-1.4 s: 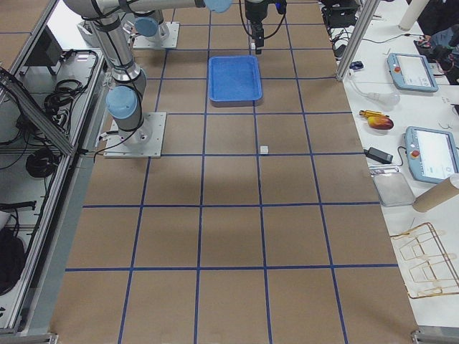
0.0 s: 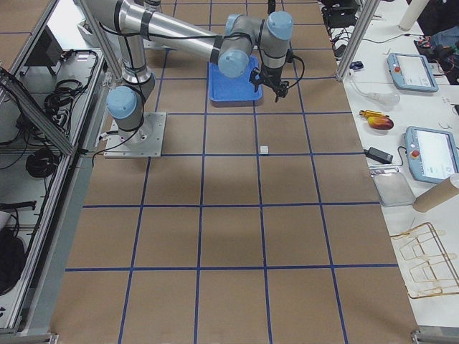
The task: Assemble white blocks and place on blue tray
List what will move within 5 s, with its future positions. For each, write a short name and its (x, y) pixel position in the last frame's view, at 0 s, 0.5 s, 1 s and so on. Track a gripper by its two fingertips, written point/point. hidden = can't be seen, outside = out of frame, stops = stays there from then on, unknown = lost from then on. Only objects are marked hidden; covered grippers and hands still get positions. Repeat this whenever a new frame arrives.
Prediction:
white block: hidden hidden hidden (252, 50) (249, 55) (246, 59) (240, 72) hidden hidden hidden hidden
robot's left gripper: (269, 15)/(270, 24) (263, 32)/(263, 41) (256, 41)/(256, 49) (253, 46)/(253, 50) (253, 43)/(254, 46) (244, 59)/(245, 62) (236, 73)/(237, 77) (235, 75)/(237, 81) (243, 58)/(245, 67) (242, 59)/(243, 63) (239, 67)/(239, 67)
robot's right gripper: (257, 90)/(276, 100) (258, 126)/(278, 131) (257, 146)/(277, 146) (255, 149)/(274, 149) (254, 150)/(273, 151) (259, 149)/(269, 149) (263, 143)/(271, 143) (259, 115)/(267, 115) (244, 88)/(251, 88) (238, 77)/(245, 77) (235, 80)/(242, 79)

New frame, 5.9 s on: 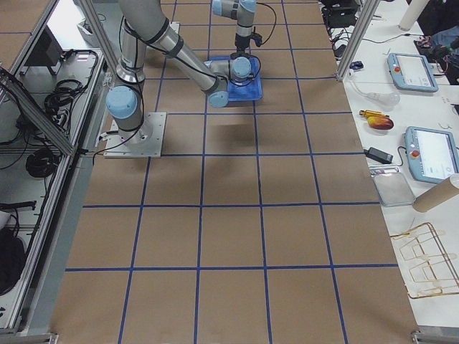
robot's left gripper: (238, 70)/(238, 70) (238, 70)/(238, 70) (236, 74)/(236, 74) (236, 76)/(236, 76) (235, 77)/(235, 77) (235, 77)/(235, 77) (236, 77)/(236, 77) (246, 64)/(246, 65) (251, 32)/(251, 37) outside/(252, 6) outside
robot's right gripper: (233, 80)/(243, 80) (235, 78)/(251, 79) (251, 70)/(269, 73) (266, 59)/(284, 66) (267, 48)/(281, 59) (267, 34)/(272, 48) (258, 33)/(261, 47) (255, 32)/(256, 47) stops

